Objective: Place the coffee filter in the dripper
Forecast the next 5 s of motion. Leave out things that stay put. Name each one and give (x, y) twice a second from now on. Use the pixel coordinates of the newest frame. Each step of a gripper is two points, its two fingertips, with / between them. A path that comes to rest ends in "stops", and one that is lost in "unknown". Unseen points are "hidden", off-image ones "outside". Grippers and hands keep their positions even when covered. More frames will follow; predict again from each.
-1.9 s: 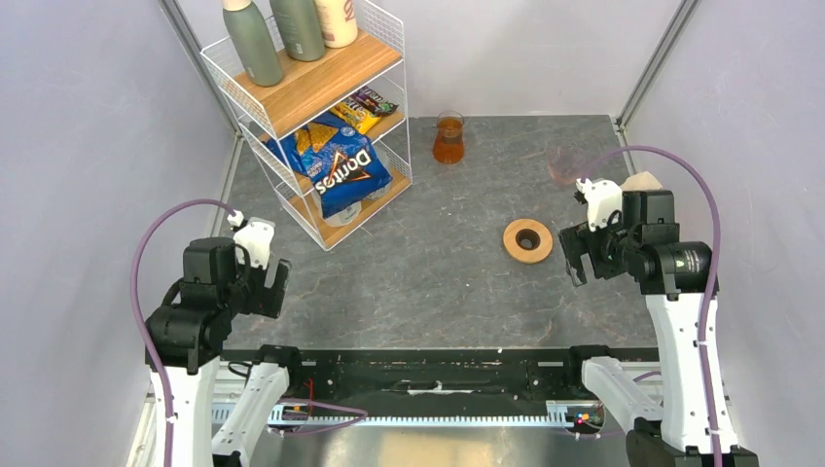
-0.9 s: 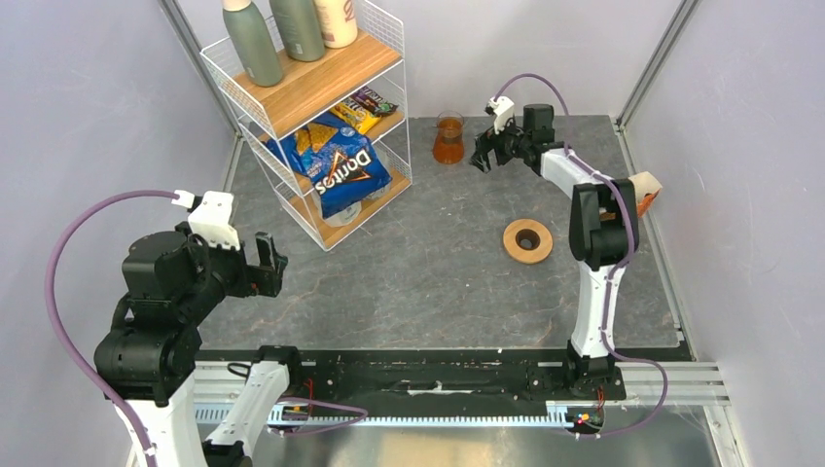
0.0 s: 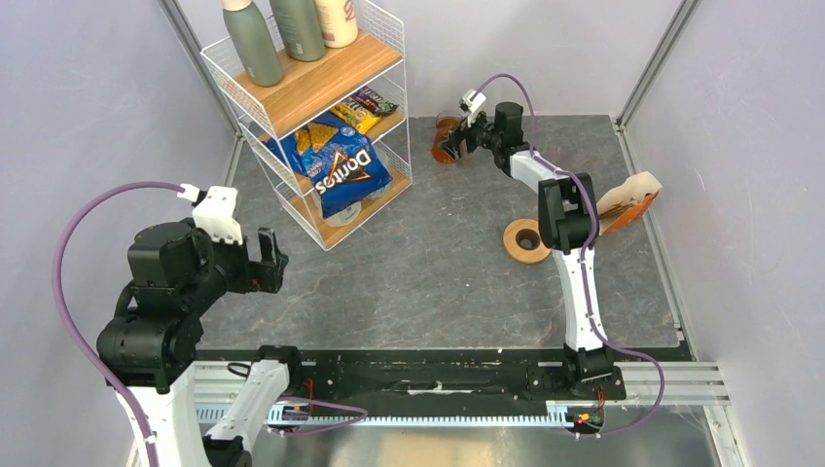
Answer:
amber glass carafe: (447, 139) (449, 138) (455, 162) (450, 205) (439, 257) (438, 271) stops
robot's left gripper: (240, 248)/(286, 254) (242, 249)/(287, 255) (251, 247)/(294, 255) (262, 242)/(303, 252) (264, 242)/(305, 255) (265, 245)/(306, 259) (265, 248)/(306, 262) (267, 245)/(307, 260) (278, 269)/(311, 299) (311, 270)/(332, 297) (348, 263)/(359, 299)
robot's right gripper: (441, 145)/(458, 126) (438, 137)/(454, 121) (444, 151)/(458, 135) (448, 194)/(460, 174) (427, 265)/(438, 239) (427, 276)/(439, 251) (420, 279)/(435, 249) (438, 289)/(454, 258) (470, 264)/(494, 232) (519, 252)/(550, 243) (544, 244)/(573, 246)

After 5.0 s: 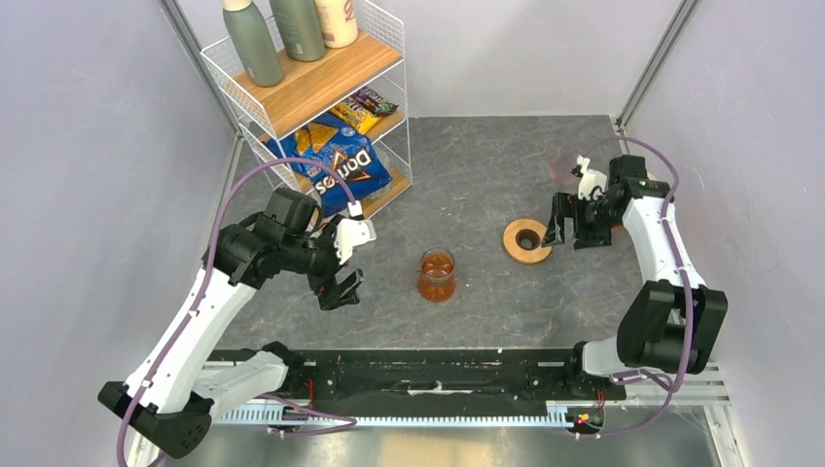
wooden ring holder: (527, 240) (527, 240) (526, 240) (516, 237) (511, 225) (465, 227) (437, 245) (434, 257) (435, 264) stops
robot's left gripper: (348, 263)/(359, 298) (358, 249)/(372, 284) (361, 241)/(376, 276) (364, 240)/(379, 273) (367, 237)/(382, 270) (368, 237)/(384, 269) (370, 240)/(385, 271) (369, 242)/(384, 274) (368, 243)/(383, 275) (367, 246)/(383, 277) (369, 250)/(384, 281)
robot's right gripper: (544, 244)/(573, 246) (537, 242)/(564, 247) (533, 237)/(546, 241) (532, 231)/(536, 232) (530, 217)/(532, 218) (492, 206)/(493, 207) (456, 232)/(457, 233) (455, 246)/(455, 247) (455, 252)/(456, 253) (455, 251)/(457, 253) (453, 245)/(464, 252)

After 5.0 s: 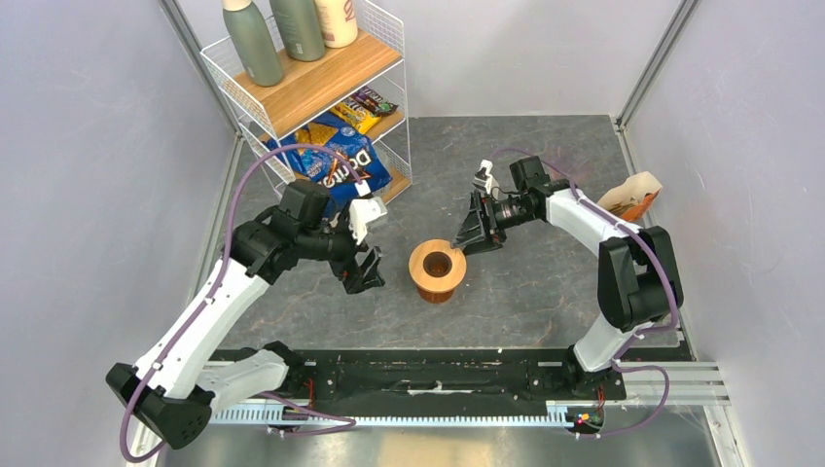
robot's left gripper: (369, 250)/(384, 281) (380, 260)/(391, 291) (392, 262)/(396, 296) (406, 255)/(408, 289) (411, 253)/(412, 284) (413, 253)/(415, 282) (412, 253)/(414, 282) (407, 254)/(410, 289) (382, 244)/(389, 282) (382, 228)/(396, 261) (378, 226)/(394, 259)
robot's right gripper: (453, 245)/(464, 252) (483, 270)/(497, 262) (483, 287)/(490, 260) (470, 284)/(473, 255) (464, 286)/(466, 259) (461, 283)/(463, 258) (460, 283)/(461, 258) (466, 288)/(469, 258) (511, 225)/(532, 203) (578, 147)/(607, 147) (581, 162)/(603, 164)

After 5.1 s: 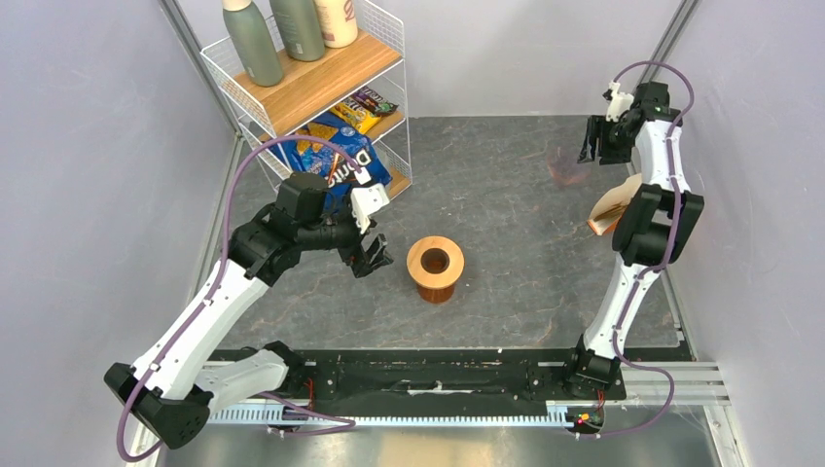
clear pinkish cone dripper: (567, 165) (563, 165) (510, 184) (458, 220) (438, 245) stops
robot's left gripper: (377, 225)/(393, 258) (372, 223)/(389, 255) (365, 222)/(389, 248) (345, 245)/(368, 276) (345, 258)/(366, 288) (351, 259)/(371, 288) (361, 263)/(378, 287) (377, 255)/(393, 271) (397, 239)/(410, 247) (408, 238)/(416, 242) (412, 241)/(418, 245)
robot's right gripper: (581, 161)/(601, 163) (585, 169)/(585, 169) (574, 142)/(574, 142) (467, 220)/(467, 220) (451, 228)/(451, 228) (451, 231)/(451, 231) (446, 233)/(453, 226) (456, 232)/(468, 223) (460, 240)/(469, 234) stops

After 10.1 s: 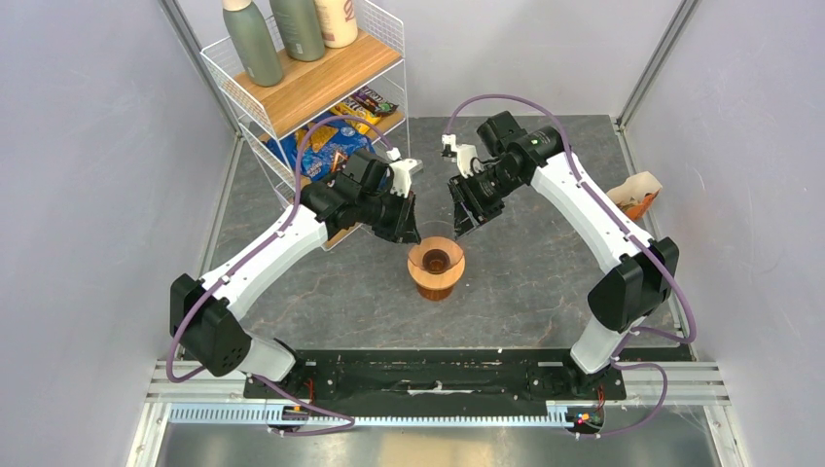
brown paper coffee filter: (624, 204) (624, 204) hidden hidden hidden (621, 205) (618, 204) (609, 174) (575, 153) (550, 179) (536, 196)
robot's left gripper: (417, 240)/(420, 241) (411, 236)/(427, 242) (396, 221)/(417, 237) (397, 208)/(415, 231) (402, 204)/(420, 227) (399, 202)/(418, 225) (397, 201)/(417, 224) (399, 200)/(419, 222) (416, 154)/(438, 177) (489, 178)/(510, 211) (507, 188)/(526, 223)
robot's right gripper: (454, 237)/(465, 231) (455, 232)/(473, 223) (482, 256)/(497, 235) (567, 234)/(591, 212) (603, 227)/(611, 201) (606, 218)/(608, 201) (607, 210)/(607, 210) (609, 180)/(609, 180) (586, 137)/(586, 137) (552, 191)/(552, 191) (547, 191)/(547, 191)

